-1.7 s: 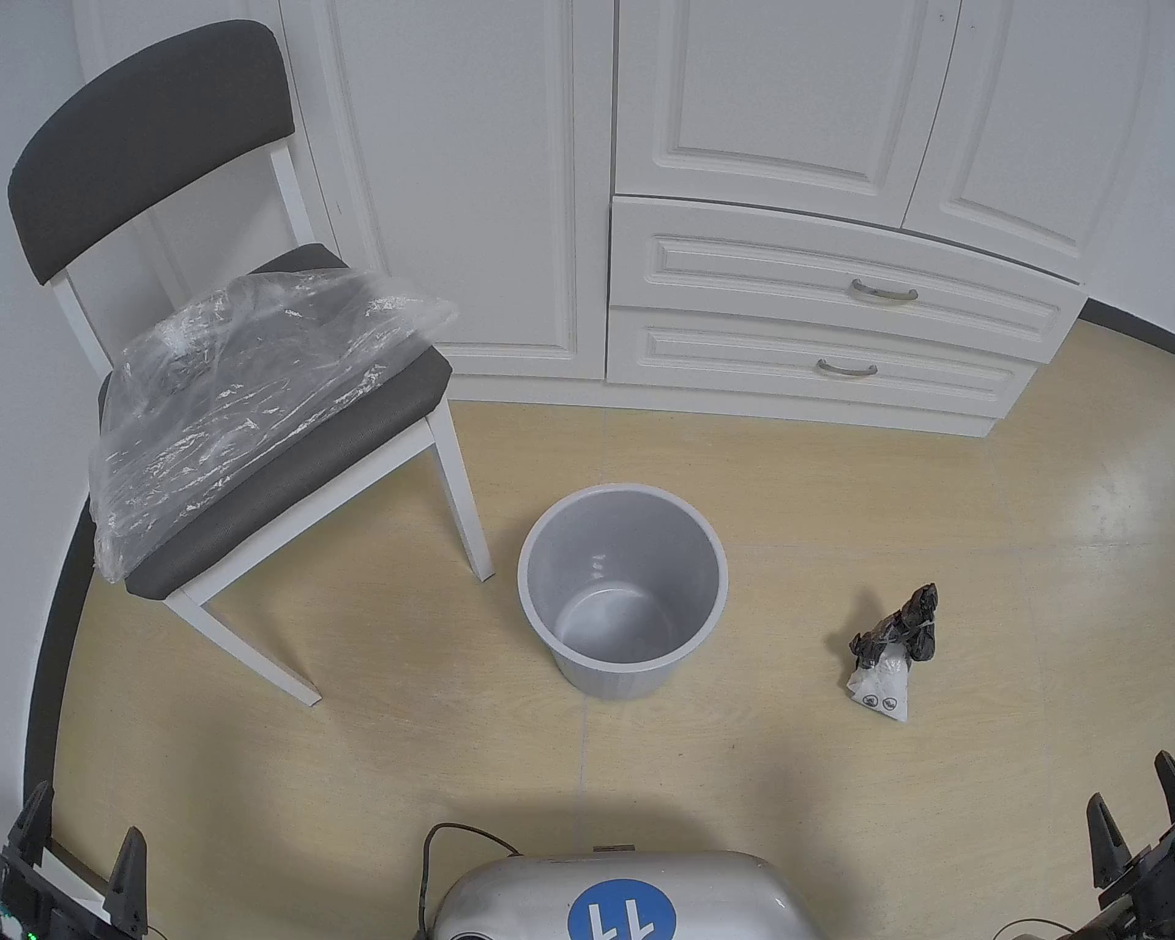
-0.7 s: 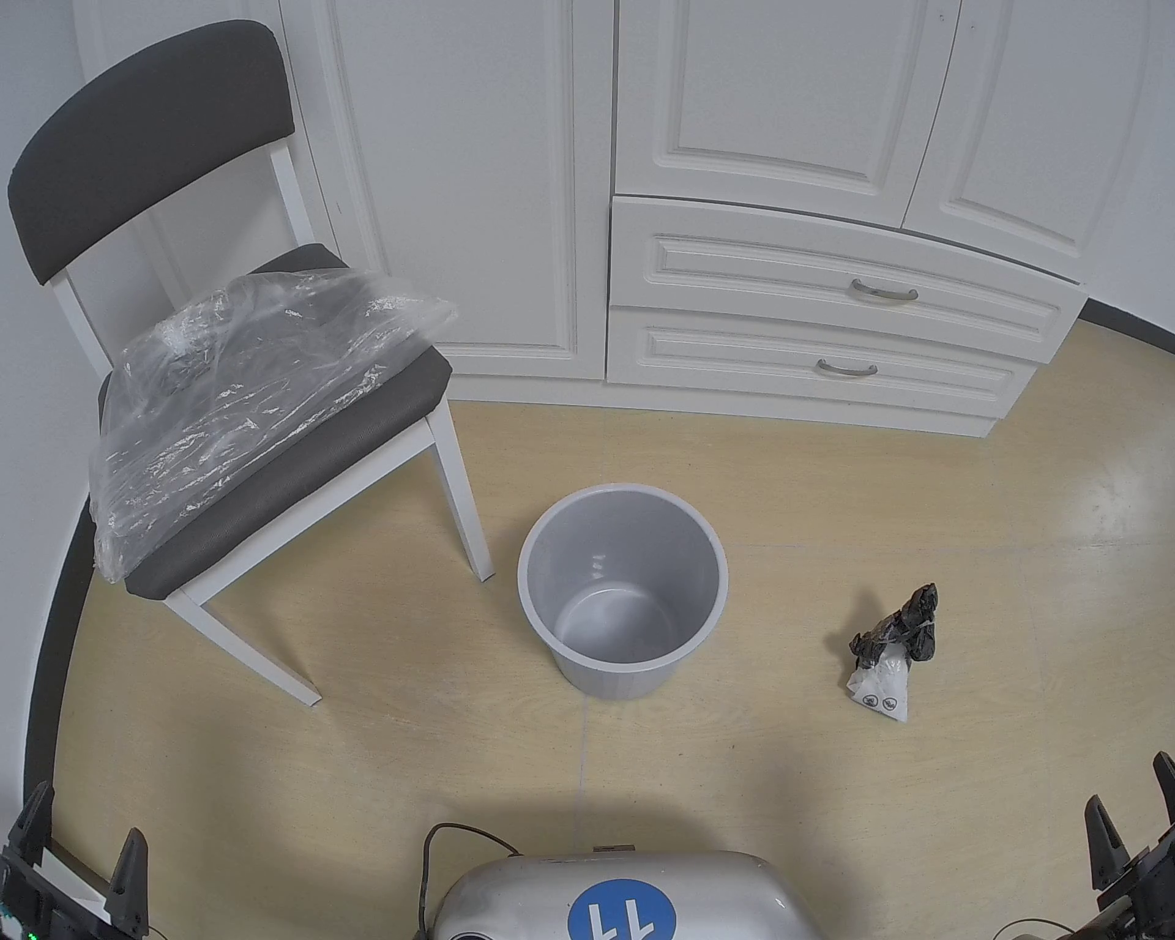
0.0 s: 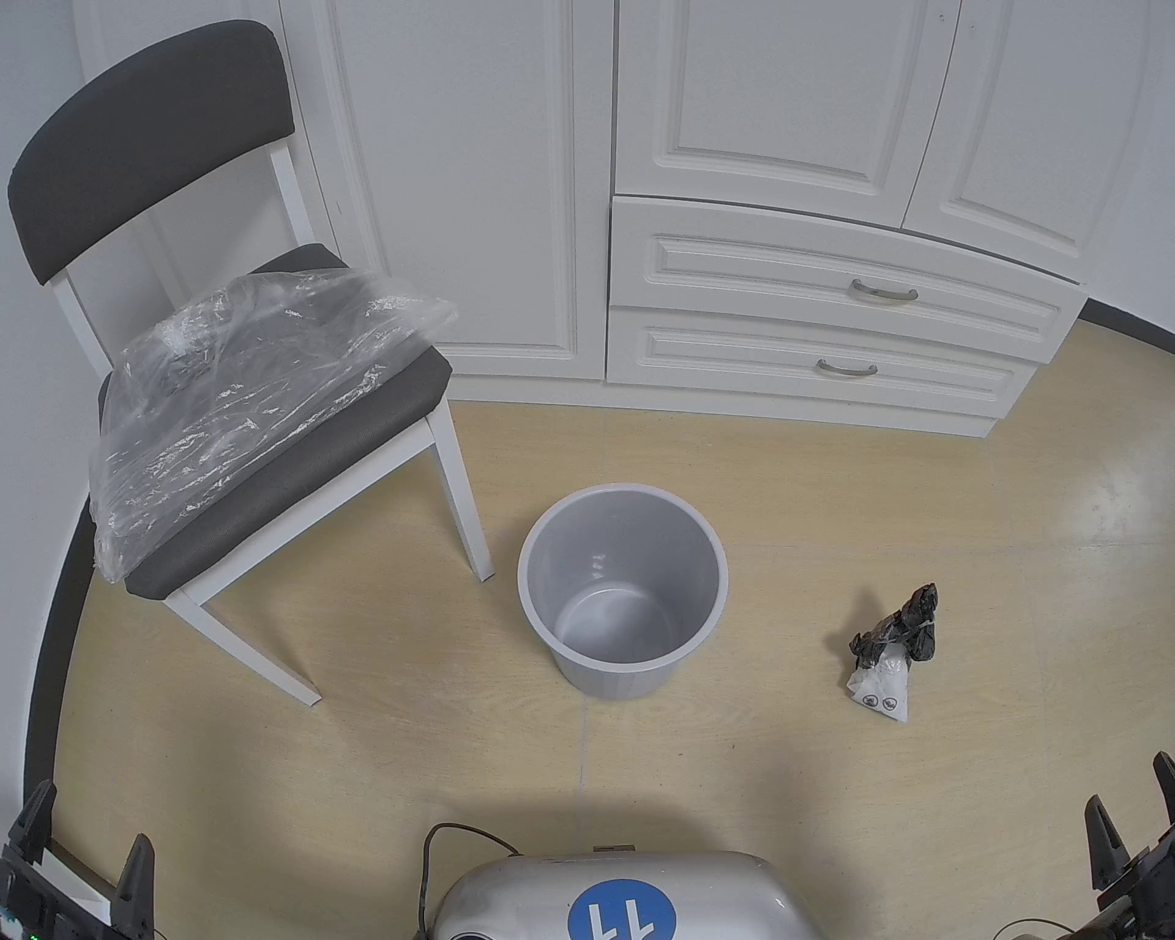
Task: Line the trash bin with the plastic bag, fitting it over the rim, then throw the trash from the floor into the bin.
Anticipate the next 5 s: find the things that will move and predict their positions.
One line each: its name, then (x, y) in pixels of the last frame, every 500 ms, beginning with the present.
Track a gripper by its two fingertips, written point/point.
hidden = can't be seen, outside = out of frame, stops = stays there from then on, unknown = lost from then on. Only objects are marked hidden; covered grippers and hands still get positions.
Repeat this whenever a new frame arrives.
robot's left gripper: (53, 786)/(142, 836) (53, 785)/(142, 836) (52, 784)/(142, 835) outside/(48, 776) outside/(59, 710) (13, 623)/(99, 656) (14, 592)/(99, 634) (28, 558)/(103, 584) (45, 547)/(116, 556) (44, 530)/(112, 530) (52, 475)/(112, 463)
robot's right gripper: (1095, 799)/(1157, 758) (1092, 802)/(1157, 757) (1091, 803)/(1155, 757) (1132, 770)/outside (1152, 696)/outside (1114, 453)/(1164, 469) (1022, 457)/(1083, 475) (977, 455)/(1042, 483) (966, 462)/(1033, 489) (969, 460)/(1036, 487) (980, 450)/(1045, 479)

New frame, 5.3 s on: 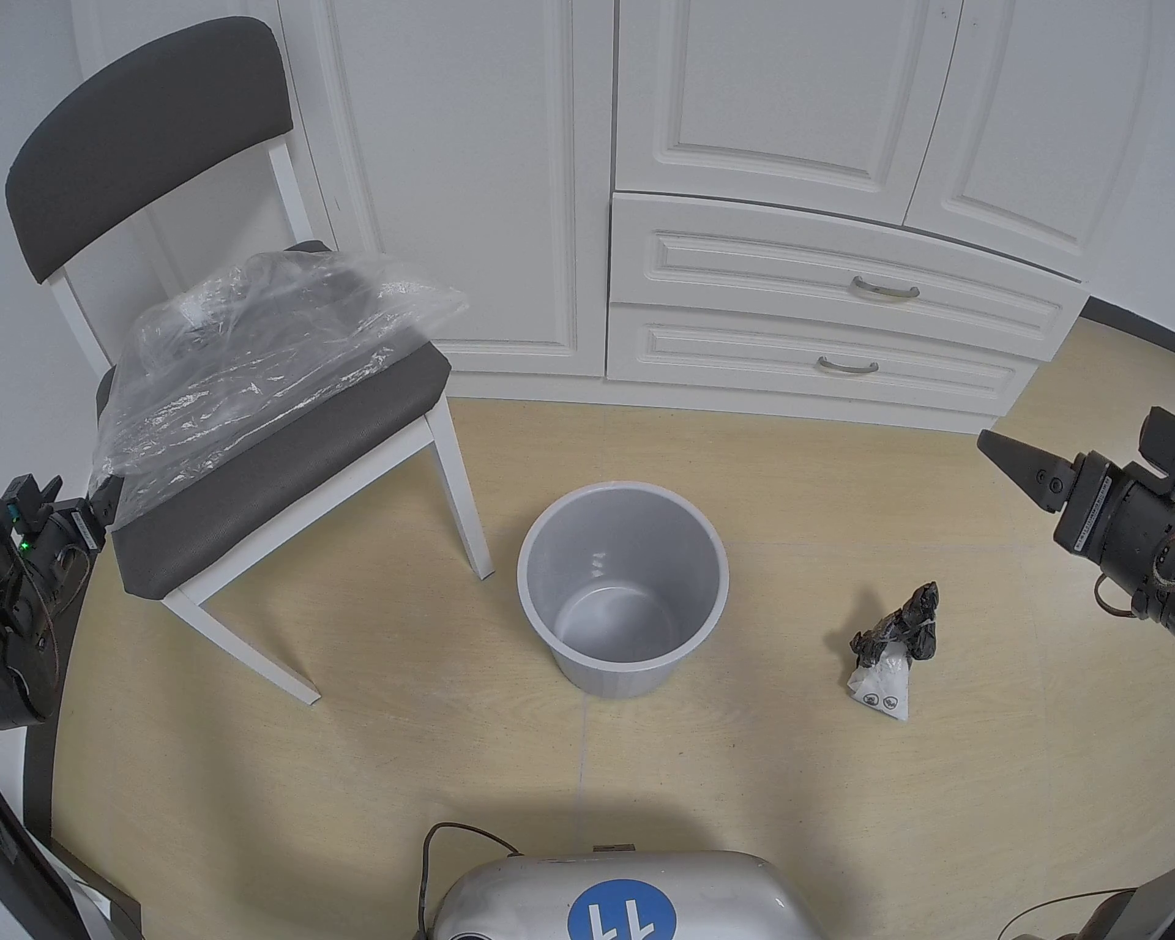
clear plastic bag: (257, 367) (254, 369) (250, 371) (250, 371) (274, 375) (300, 398) (326, 426) (353, 453) (349, 489) (307, 493) (285, 469)
robot's left gripper: (58, 482)/(117, 469) (60, 478)/(113, 466) (84, 473)/(87, 473) (90, 451)/(93, 451) (129, 440)/(133, 440) (184, 386)/(189, 386) (171, 348)/(175, 349) (146, 301)/(149, 301) (118, 287)/(119, 287) (60, 269)/(61, 270) (32, 260)/(32, 262)
robot's right gripper: (986, 439)/(1048, 470) (984, 441)/(1047, 472) (984, 445)/(1046, 474) (1017, 417)/(1074, 448) (1027, 414)/(1082, 444) (999, 441)/(1066, 452) (983, 461)/(1054, 463) (930, 522)/(1008, 515) (864, 568)/(952, 551) (739, 613)/(842, 576) (644, 607)/(762, 586)

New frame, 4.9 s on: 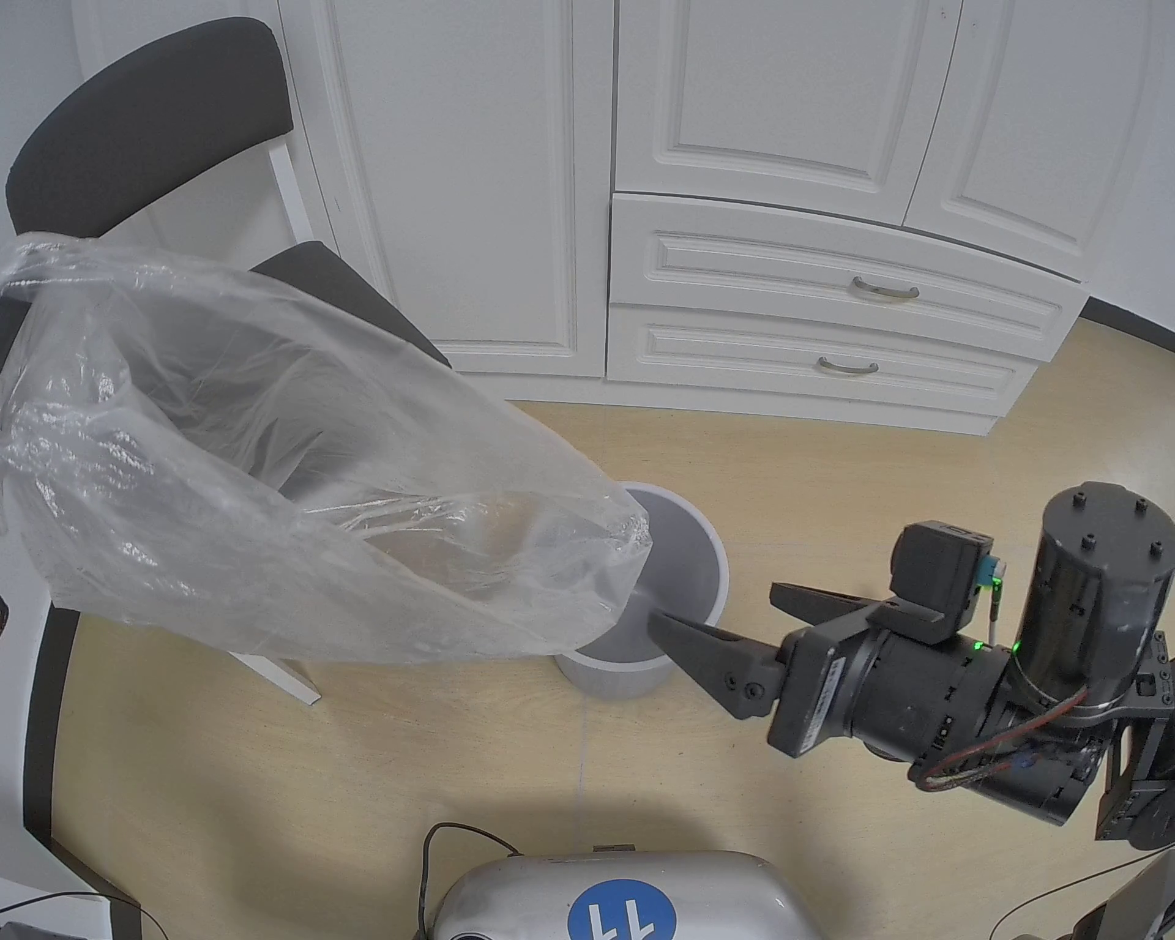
clear plastic bag: (285, 468) (286, 471) (300, 506) (303, 532) (309, 551) (311, 558) (309, 543) (334, 535) (377, 540) (460, 542) (555, 542)
robot's left gripper: (35, 260)/(35, 261) (29, 264)/(29, 265) (11, 272)/(9, 275) outside outside outside outside outside outside (139, 413)/(137, 419) (314, 500)/(319, 504)
robot's right gripper: (657, 618)/(774, 592) (633, 592)/(748, 583) (648, 576)/(757, 576) (624, 598)/(723, 607) (611, 632)/(707, 637) (610, 636)/(706, 640) (614, 636)/(699, 640) (652, 623)/(657, 623) (671, 595)/(676, 596) (709, 546)/(714, 547) (755, 495)/(760, 496)

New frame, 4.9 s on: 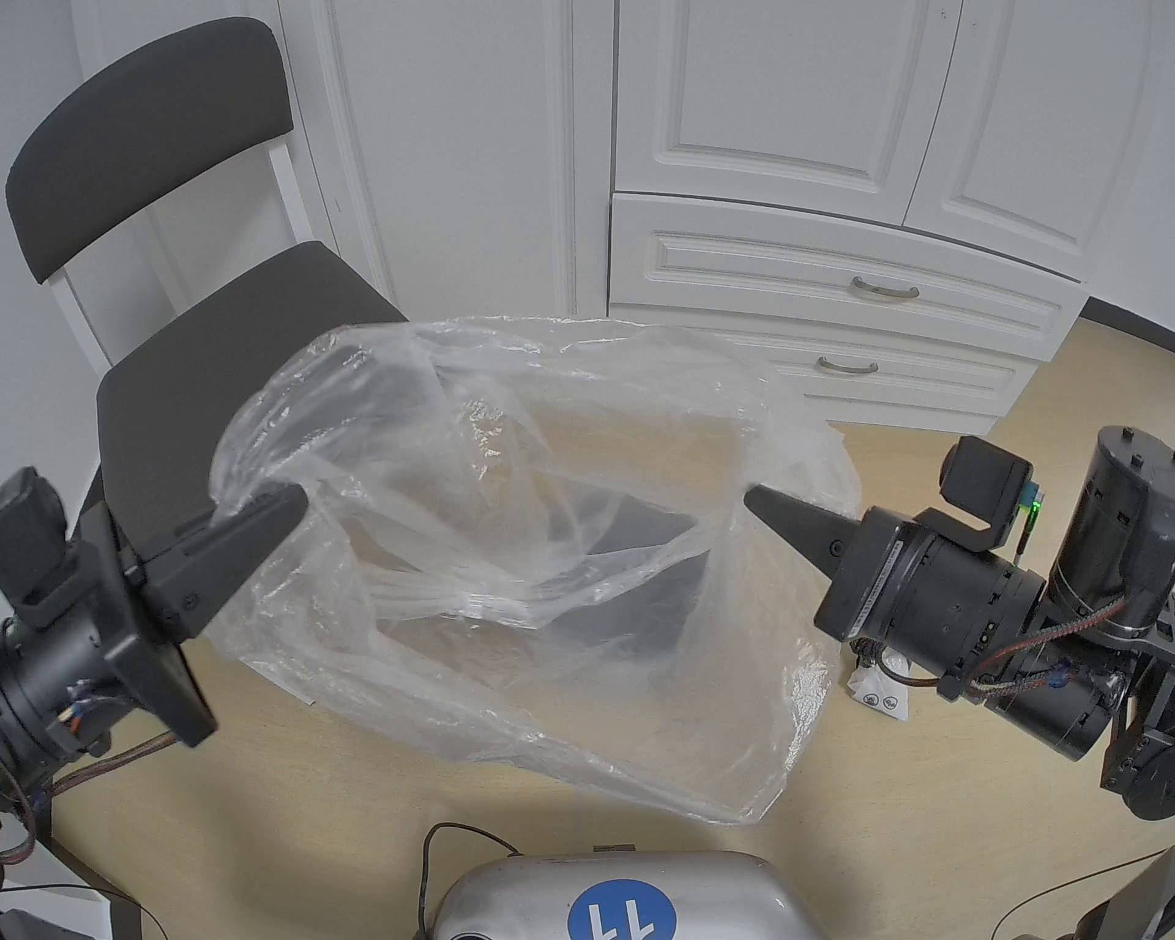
clear plastic bag: (547, 542) (585, 545) (612, 544) (603, 531) (605, 523) (606, 527) (606, 530) (617, 546) (608, 607) (597, 658) (610, 624)
robot's left gripper: (292, 490)/(296, 495) (346, 527)/(352, 531) (323, 521)/(329, 523) (294, 489)/(299, 491) (280, 478)/(285, 480) (273, 475)/(278, 476) (278, 474)/(283, 476) (317, 442)/(323, 444) (453, 447)/(460, 450) (551, 549)/(558, 554) (536, 487)/(543, 490)
robot's right gripper: (753, 496)/(757, 497) (761, 502)/(767, 502) (840, 488)/(846, 487) (916, 512)/(921, 510) (942, 513)/(948, 511) (953, 524)/(958, 521) (957, 525)/(962, 523) (926, 472)/(931, 469) (802, 540)/(808, 536) (725, 612)/(731, 606) (730, 538)/(736, 534)

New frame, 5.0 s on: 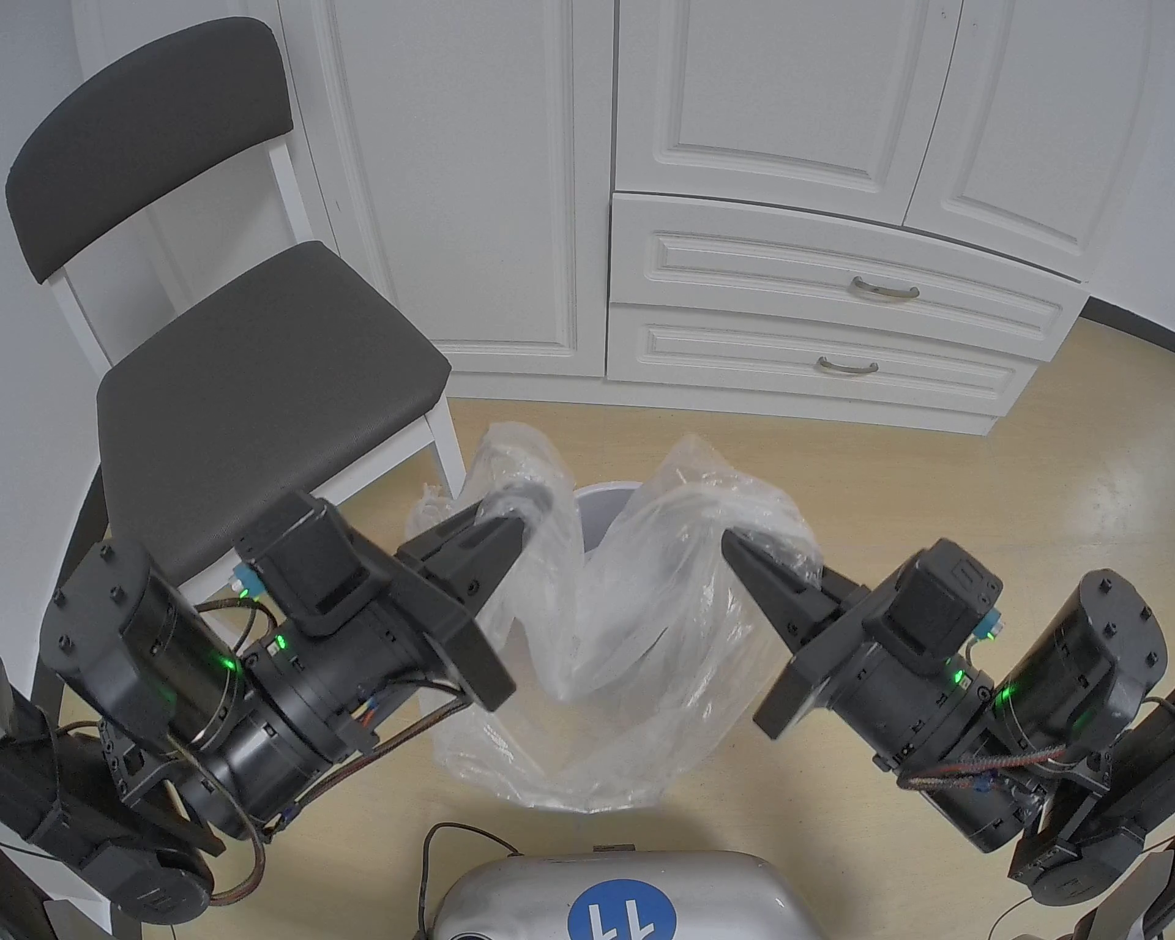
clear plastic bag: (610, 624) (633, 523) (643, 536) (648, 547) (649, 557) (632, 575) (619, 597) (630, 594) (638, 585) (637, 587) (635, 601)
robot's left gripper: (536, 487)/(543, 490) (595, 397)/(602, 398) (622, 450)/(628, 450) (613, 456)/(618, 455) (606, 475)/(611, 474) (594, 495)/(599, 494) (609, 504)/(615, 503) (628, 508)/(632, 507) (604, 478)/(608, 476) (612, 515)/(617, 513) (613, 546)/(617, 544)
robot's right gripper: (730, 538)/(736, 534) (737, 416)/(743, 417) (723, 439)/(728, 440) (735, 424)/(739, 428) (728, 434)/(732, 437) (706, 467)/(710, 470) (681, 513)/(685, 516) (716, 498)/(719, 501) (739, 473)/(742, 477) (720, 508)/(722, 511) (691, 553)/(694, 556)

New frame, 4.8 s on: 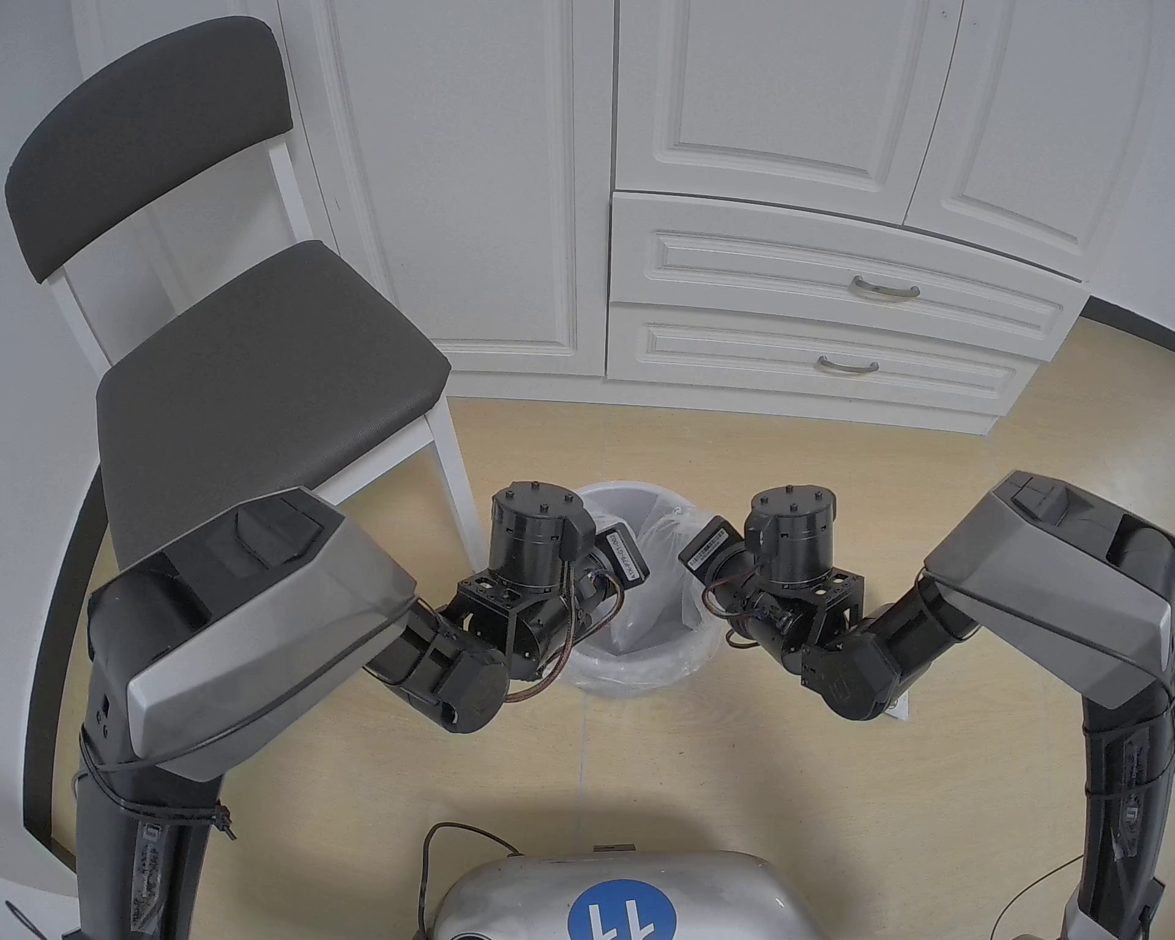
clear plastic bag: (637, 597) (631, 607) (624, 617) (628, 638) (628, 672) (623, 678) (626, 665) (635, 640) (640, 642) stops
robot's left gripper: (616, 539)/(620, 538) (580, 537)/(585, 536) (494, 559)/(499, 560) (441, 593)/(446, 595) (407, 635)/(411, 638) (400, 648)/(404, 651) (476, 590)/(481, 592) (511, 569)/(516, 570) (487, 579)/(492, 580) (471, 576)/(476, 577) (473, 570)/(478, 571)
robot's right gripper: (698, 542)/(700, 545) (704, 564)/(708, 567) (763, 617)/(767, 616) (810, 651)/(814, 649) (844, 720)/(848, 717) (840, 715)/(844, 712) (804, 674)/(808, 673) (802, 621)/(806, 620) (802, 665)/(806, 664) (794, 692)/(797, 691) (774, 684)/(803, 677)

